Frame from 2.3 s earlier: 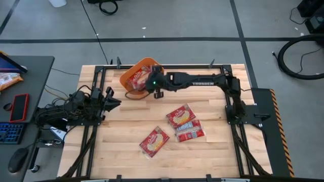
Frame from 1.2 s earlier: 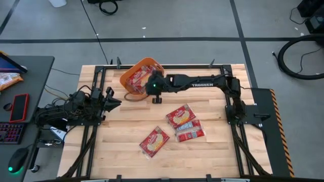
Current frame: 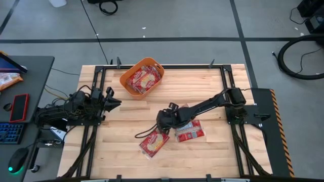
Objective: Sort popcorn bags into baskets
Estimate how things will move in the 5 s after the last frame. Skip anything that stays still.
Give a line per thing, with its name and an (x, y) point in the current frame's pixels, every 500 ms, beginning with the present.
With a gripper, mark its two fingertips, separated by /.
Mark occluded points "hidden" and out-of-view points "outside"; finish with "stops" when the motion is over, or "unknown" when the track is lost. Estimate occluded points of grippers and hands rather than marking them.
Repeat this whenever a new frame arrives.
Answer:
red popcorn bag: (181, 116) (181, 116) (181, 116) (181, 116) (180, 105) (178, 95) (167, 85) (152, 76) (147, 72) (146, 67) (148, 69)
right gripper: (166, 129)/(171, 117) (168, 127)/(172, 117) (170, 124)/(172, 118) (173, 122)/(173, 118) (174, 109)/(175, 106) (174, 97)/(176, 94) (166, 86)/(167, 83) (155, 76)/(156, 73) (148, 67)/(149, 64) (146, 59)/(147, 56) (146, 61)/(147, 58)

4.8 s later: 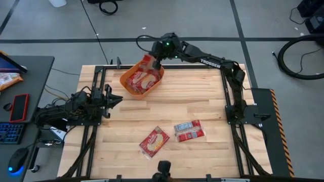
red popcorn bag: (147, 64) (149, 76) (147, 78) (148, 76) (149, 75) stops
right gripper: (149, 55)/(150, 52) (143, 70)/(143, 67) (143, 70)/(143, 68) (149, 71)/(151, 65) (151, 77)/(154, 68) (151, 85)/(152, 76) (154, 95)/(154, 86) (167, 113)/(167, 103) (180, 131)/(180, 120) (186, 136)/(186, 127) (184, 131)/(184, 125)

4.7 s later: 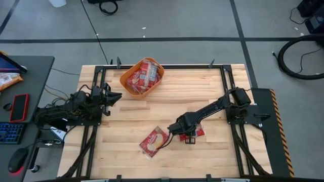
red popcorn bag with white label: (190, 131) (185, 124) (168, 109) (150, 87) (145, 76) (145, 72) (146, 68) (146, 73) (145, 79) stops
left gripper: (122, 94)/(121, 97) (122, 94)/(121, 97) (123, 96)/(122, 98) (124, 100)/(123, 102) (124, 100)/(123, 103) (123, 98)/(122, 101) (122, 96)/(121, 99) stops
right gripper: (187, 135)/(187, 127) (182, 129)/(182, 124) (169, 114)/(169, 111) (153, 92)/(153, 89) (148, 81)/(148, 78) (148, 77)/(149, 74) (148, 73)/(149, 70) (149, 86)/(149, 80) (149, 103)/(149, 94) (157, 124)/(154, 115) (161, 134)/(156, 126)

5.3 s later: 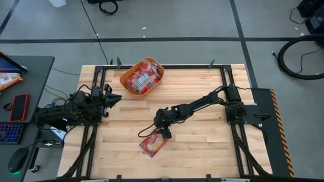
red popcorn bag: (154, 142) (155, 140) (154, 129) (148, 108) (139, 85) (139, 75) (144, 79) stops
right gripper: (163, 136)/(157, 128) (162, 134)/(159, 130) (158, 124)/(156, 121) (150, 105)/(149, 102) (141, 84)/(140, 81) (140, 71)/(141, 68) (149, 74)/(151, 68) (151, 76)/(155, 68) (154, 79)/(157, 71) (160, 81)/(164, 74) (171, 84)/(174, 79)

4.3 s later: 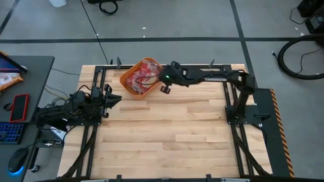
right gripper: (156, 79)/(159, 72) (167, 83)/(170, 77) (178, 86)/(180, 82) (189, 89)/(190, 86) (193, 90)/(194, 88) stops

